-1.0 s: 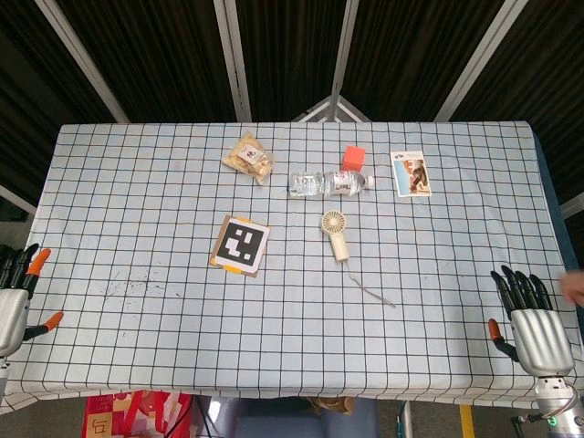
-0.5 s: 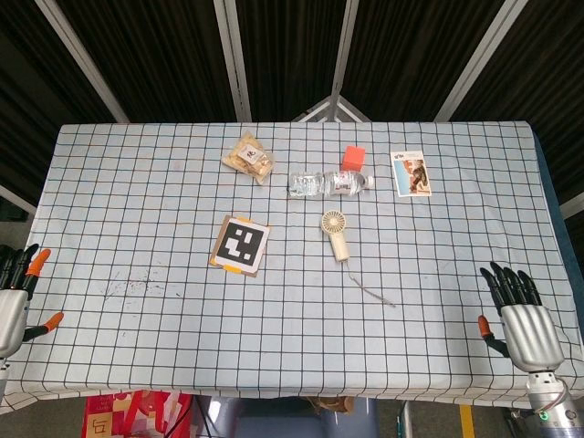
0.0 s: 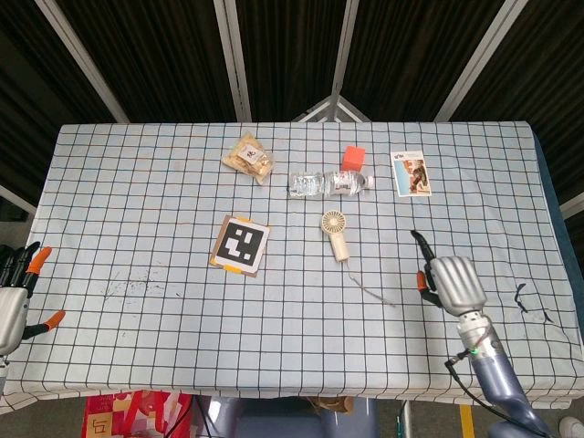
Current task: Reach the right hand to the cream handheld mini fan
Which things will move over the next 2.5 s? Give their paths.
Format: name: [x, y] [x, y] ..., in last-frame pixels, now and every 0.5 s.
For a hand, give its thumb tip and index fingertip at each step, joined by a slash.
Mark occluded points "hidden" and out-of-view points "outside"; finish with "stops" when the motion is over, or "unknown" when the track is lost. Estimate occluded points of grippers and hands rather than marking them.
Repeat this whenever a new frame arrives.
right robot hand: [420, 272]/[412, 231] [374, 267]/[364, 235] [353, 264]/[341, 236] [351, 264]/[340, 235] [348, 264]/[338, 235] [346, 267]/[336, 236]

